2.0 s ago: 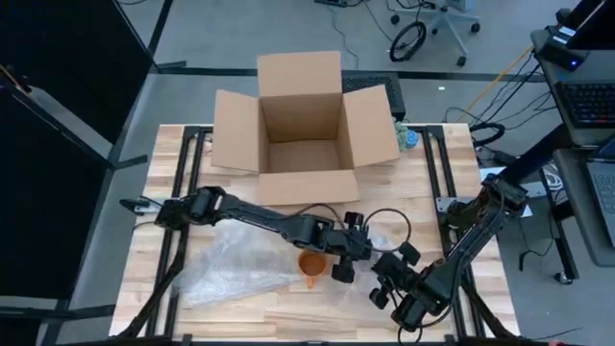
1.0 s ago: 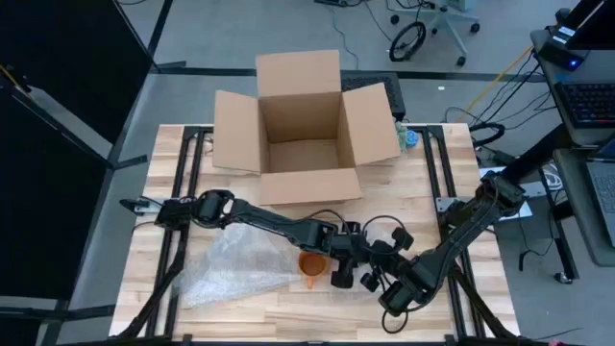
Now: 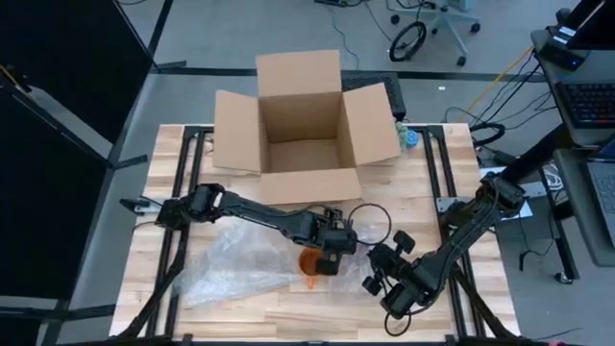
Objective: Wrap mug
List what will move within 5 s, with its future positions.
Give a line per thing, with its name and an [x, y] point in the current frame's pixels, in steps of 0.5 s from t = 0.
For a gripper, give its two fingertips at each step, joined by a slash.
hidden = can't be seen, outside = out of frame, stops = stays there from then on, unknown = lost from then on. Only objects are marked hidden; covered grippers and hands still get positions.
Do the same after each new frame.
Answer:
left gripper: [351, 235]/[349, 245] [359, 248]/[356, 259] [361, 251]/[358, 258] [363, 252]/[362, 256] [370, 249]/[369, 253] [371, 248]/[370, 252] [374, 250]/[373, 254] [377, 253]/[376, 256] [380, 253]/[379, 257] [383, 252]/[382, 256] [386, 251]/[385, 255]

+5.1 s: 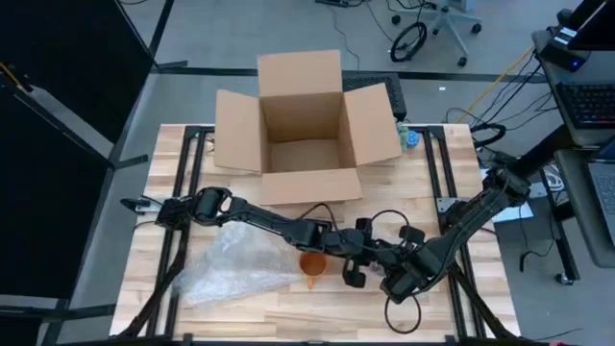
pink mug: [377, 267] [377, 269] [377, 283] [377, 297] [377, 305] stops
clear bubble wrap sheet: [375, 273] [376, 277] [375, 282] [375, 288] stops
left gripper: [386, 251]/[385, 255] [382, 253]/[381, 258] [381, 250]/[379, 261] [379, 247]/[376, 263] [376, 256]/[373, 277] [371, 285]/[367, 305] [367, 313]/[362, 334] [368, 323]/[363, 344] [370, 313]/[366, 332] [372, 304]/[369, 319] [374, 300]/[372, 316]
right gripper: [378, 259]/[388, 246] [378, 261]/[388, 249] [379, 260]/[390, 248] [381, 259]/[392, 247] [382, 262]/[393, 249] [384, 272]/[394, 257] [386, 282]/[396, 264] [383, 287]/[393, 270] [381, 288]/[391, 272] stops

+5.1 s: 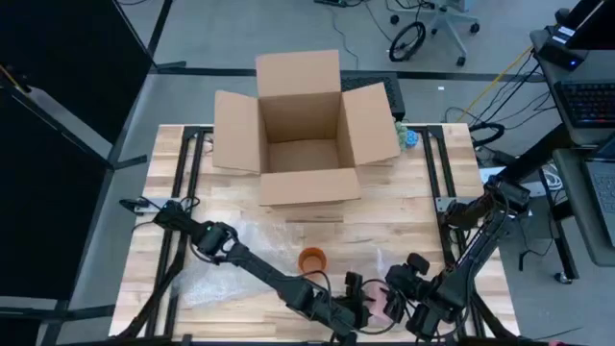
left gripper: [375, 299]/[372, 315] [384, 282]/[383, 298] [385, 282]/[383, 298] [377, 314]/[374, 330] [370, 317]/[367, 332] [369, 313]/[367, 328] [369, 310]/[367, 326] stops
right gripper: [381, 289]/[389, 275] [385, 291]/[392, 276] [397, 290]/[404, 271] [407, 279]/[413, 265] [407, 273]/[412, 265] [405, 281]/[409, 272] [403, 291]/[406, 280] [382, 316]/[383, 303] [400, 299]/[403, 286] [410, 271]/[415, 259] [411, 259]/[416, 252]

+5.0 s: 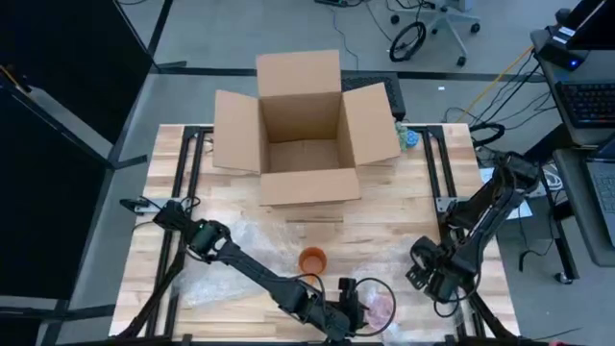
left gripper: [370, 308]/[368, 324] [370, 308]/[368, 324] [370, 308]/[368, 324] [371, 308]/[369, 324] [373, 311]/[371, 328] [382, 284]/[381, 302] [377, 292]/[375, 308] [376, 294]/[374, 309] [372, 296]/[368, 311] [374, 294]/[372, 309] [377, 293]/[375, 306]
right gripper: [411, 259]/[416, 252] [408, 263]/[411, 259] [393, 299]/[395, 294] [378, 308]/[380, 303] [376, 308]/[378, 303] [376, 306]/[378, 301] [375, 300]/[377, 294] [378, 296]/[380, 286] [376, 307]/[377, 294] [376, 309]/[377, 295] [379, 300]/[382, 286]

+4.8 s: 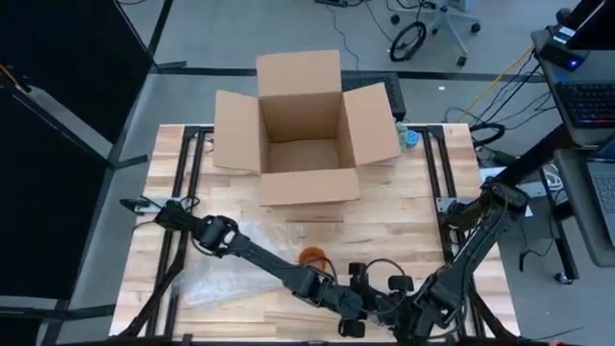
right gripper: [377, 309]/[379, 295] [380, 293]/[383, 280] [370, 296]/[375, 286] [367, 297]/[371, 289] [367, 296]/[371, 289] [368, 295]/[372, 286] [371, 293]/[376, 283] [373, 298]/[377, 287] [375, 305]/[377, 293] stops

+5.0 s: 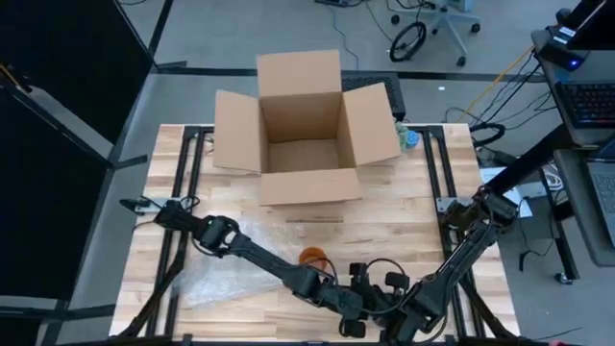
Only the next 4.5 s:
right gripper: [371, 304]/[374, 294] [382, 296]/[385, 286] [394, 289]/[397, 279] [403, 297]/[406, 286] [396, 306]/[398, 295] [386, 309]/[388, 299] [375, 306]/[377, 296] [376, 306]/[378, 296] [378, 302]/[381, 291] [382, 296]/[386, 283]

